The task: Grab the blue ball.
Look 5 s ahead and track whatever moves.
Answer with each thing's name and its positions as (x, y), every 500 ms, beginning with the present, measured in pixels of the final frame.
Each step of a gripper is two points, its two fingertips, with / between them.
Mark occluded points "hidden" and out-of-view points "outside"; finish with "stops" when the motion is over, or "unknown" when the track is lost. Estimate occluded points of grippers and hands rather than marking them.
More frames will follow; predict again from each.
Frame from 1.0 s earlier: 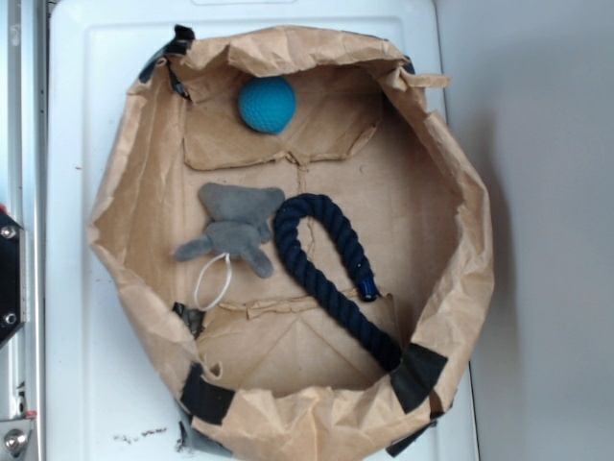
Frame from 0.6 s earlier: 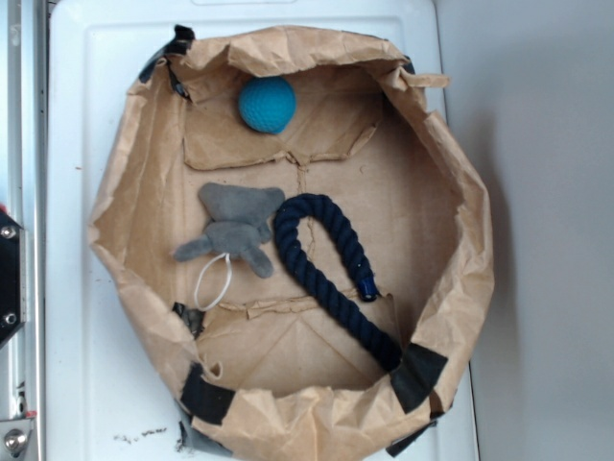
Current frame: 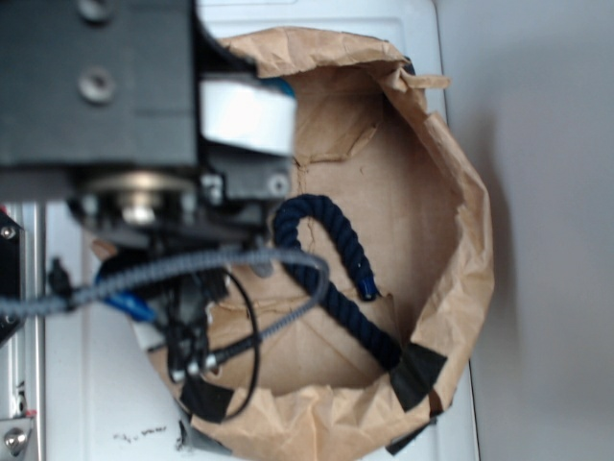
robot gripper: (134, 197)/(161, 322) (159, 194)/(194, 313) (266, 180)/(347, 262) (214, 101)/(314, 197) (175, 78)/(281, 181) (165, 79)/(279, 179) (182, 85)/(291, 169) (206, 93)/(306, 158) (230, 101)/(321, 146) (233, 99)/(321, 141) (235, 91)/(320, 130)

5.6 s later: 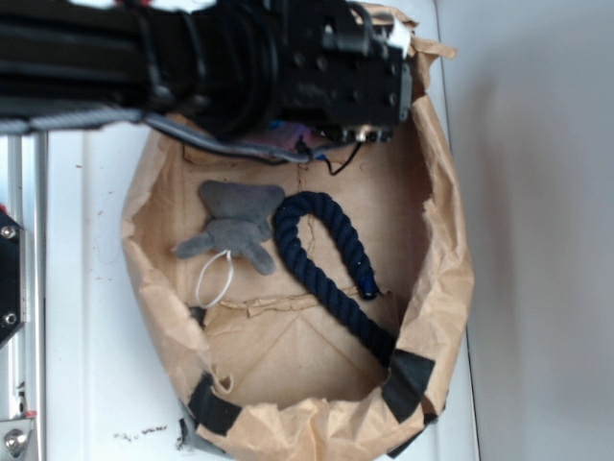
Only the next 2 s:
robot gripper: (238, 82)/(319, 117) (246, 89)/(317, 125) (245, 90)/(296, 121) (243, 89)/(293, 119) (228, 73)/(278, 109)

